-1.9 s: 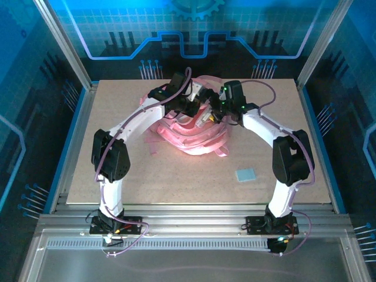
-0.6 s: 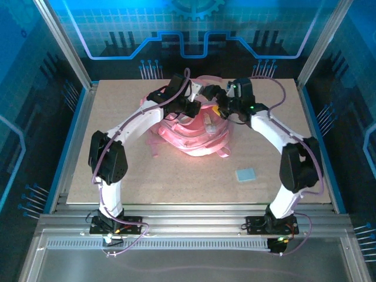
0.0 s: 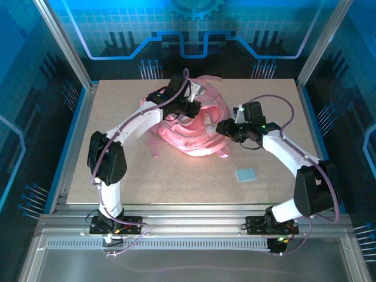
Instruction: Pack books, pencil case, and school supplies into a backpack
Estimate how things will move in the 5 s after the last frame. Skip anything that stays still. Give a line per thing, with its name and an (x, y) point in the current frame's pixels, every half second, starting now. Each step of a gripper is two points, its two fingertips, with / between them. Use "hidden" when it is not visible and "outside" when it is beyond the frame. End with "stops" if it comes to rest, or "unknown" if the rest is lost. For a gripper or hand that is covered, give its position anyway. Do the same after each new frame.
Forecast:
light blue rectangular eraser: (246, 175) (246, 175) (246, 175) (246, 175) (246, 175) (246, 175) (245, 174) (244, 174) (240, 161) (233, 140) (213, 122)
robot's right gripper: (218, 127)/(224, 131) (201, 116)/(204, 118) (201, 115)/(210, 121) (233, 153)/(252, 162) (234, 168)/(251, 181) (237, 160)/(255, 172) (238, 164)/(256, 175) (238, 165)/(254, 175) (242, 167)/(251, 172) (236, 138)/(245, 142) (210, 113)/(220, 120)

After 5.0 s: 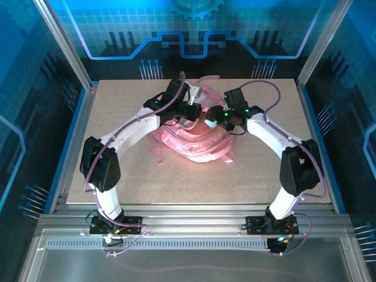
pink backpack: (193, 122) (192, 122) (193, 122) (196, 124) (199, 125) (200, 125) (200, 125) (201, 123) (201, 122) stops
robot's left gripper: (199, 108)/(199, 108) (198, 107)/(198, 107) (200, 107)/(200, 107) (206, 109)/(206, 109) (211, 109)/(213, 110) (187, 104)/(200, 102) (172, 123)/(185, 118) (167, 134)/(175, 130) (179, 133)/(180, 133) (186, 136)/(186, 136) (189, 137)/(189, 137)
robot's right gripper: (210, 114)/(220, 120) (205, 113)/(211, 118) (212, 111)/(218, 117) (218, 120)/(219, 120) (214, 117)/(218, 119) (226, 120)/(237, 124) (198, 142)/(210, 145) (190, 142)/(203, 147) (199, 136)/(212, 142) (204, 135)/(218, 140) (214, 136)/(219, 137)

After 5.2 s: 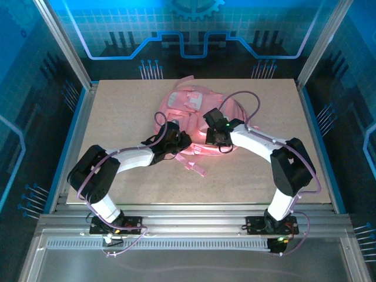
pink backpack: (200, 120) (196, 115) (193, 113) (193, 113) (192, 113) (191, 113) (192, 114) (193, 115) (194, 117) stops
robot's left gripper: (189, 137)/(189, 137) (180, 128)/(180, 128) (167, 123)/(174, 120) (176, 127)/(186, 121) (179, 128)/(188, 121) (185, 130)/(193, 121) (192, 127)/(192, 127) (194, 126)/(194, 126) (192, 128)/(193, 128) (191, 129)/(192, 129) (188, 131)/(188, 131)
robot's right gripper: (217, 136)/(217, 136) (218, 133)/(218, 133) (222, 128)/(225, 127) (205, 133)/(214, 132) (206, 133)/(210, 132) (206, 134)/(207, 134) (204, 135)/(205, 135) (209, 133)/(209, 133) (202, 137)/(209, 135) (207, 137)/(207, 137) (232, 124)/(232, 124)

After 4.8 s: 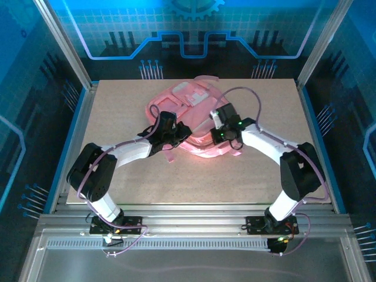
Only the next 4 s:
pink backpack: (192, 118) (193, 120) (203, 118) (204, 119) (206, 118) (204, 118) (201, 118) (198, 118) (194, 118)
robot's left gripper: (189, 129)/(189, 129) (182, 128)/(182, 128) (165, 112)/(176, 104) (164, 131)/(176, 121) (183, 128)/(184, 128) (180, 126)/(181, 126) (173, 126)/(177, 124) (130, 117)/(149, 113) (110, 138)/(131, 134)
robot's right gripper: (217, 132)/(217, 132) (229, 126)/(229, 126) (198, 139)/(198, 139) (190, 138)/(190, 137) (197, 140)/(197, 140) (215, 133)/(215, 133) (218, 123)/(228, 120) (243, 131)/(263, 130) (248, 135)/(268, 135)

